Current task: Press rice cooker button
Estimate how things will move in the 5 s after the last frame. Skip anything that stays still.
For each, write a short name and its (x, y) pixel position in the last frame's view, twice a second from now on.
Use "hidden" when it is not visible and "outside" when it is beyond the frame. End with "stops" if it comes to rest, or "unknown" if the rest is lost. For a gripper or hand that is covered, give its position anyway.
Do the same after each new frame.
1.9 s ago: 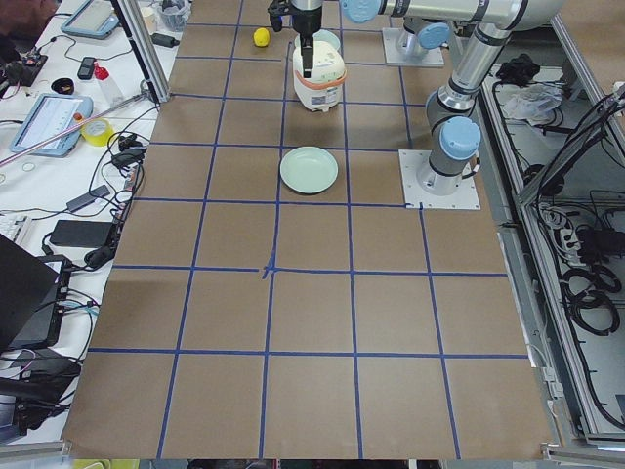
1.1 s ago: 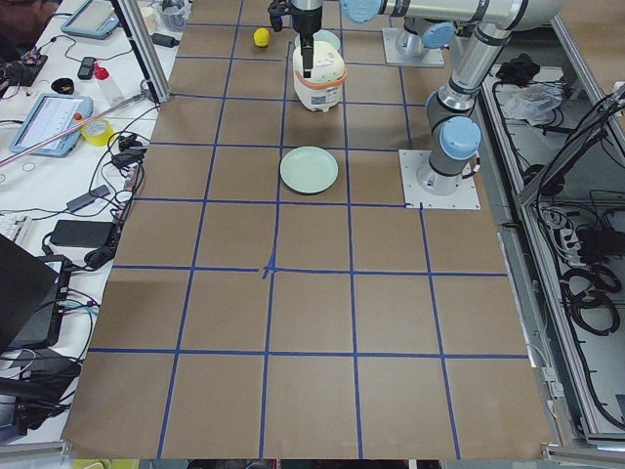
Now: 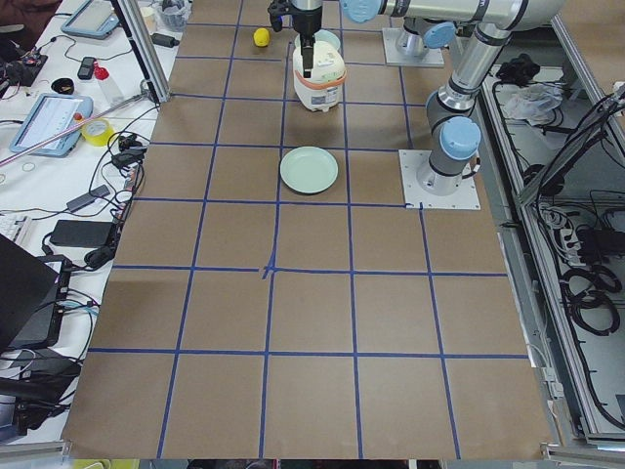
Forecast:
white rice cooker lid: (320, 62) (320, 62) (320, 62) (320, 62) (323, 56) (327, 49) stops

